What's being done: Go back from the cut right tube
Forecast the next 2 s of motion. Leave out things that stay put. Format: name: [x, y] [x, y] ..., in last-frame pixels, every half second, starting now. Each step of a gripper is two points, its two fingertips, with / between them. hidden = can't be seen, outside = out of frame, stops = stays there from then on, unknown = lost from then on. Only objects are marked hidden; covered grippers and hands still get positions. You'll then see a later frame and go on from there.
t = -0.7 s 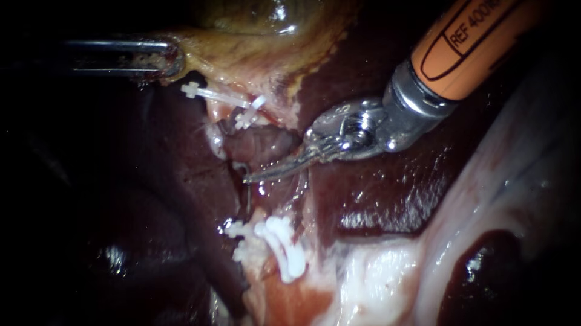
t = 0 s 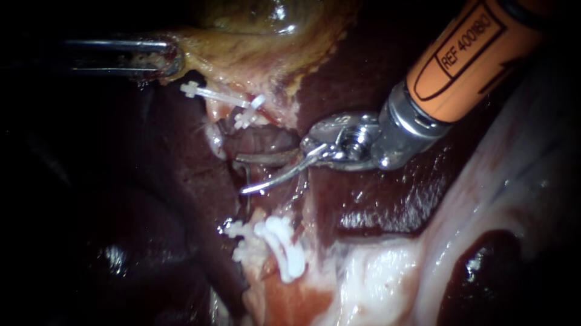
gallbladder with clipped tube ends: [261, 49] [261, 49] [261, 49] [270, 47] [279, 60]
left gripper: [178, 49]/[176, 70] [178, 49]/[176, 70] [178, 49]/[176, 70] [193, 42]/[192, 64] [226, 72]/[224, 93]
right gripper: [236, 158]/[242, 192] [276, 152]/[279, 207] [350, 151]/[351, 203] [355, 148]/[357, 200] [357, 149]/[359, 202]

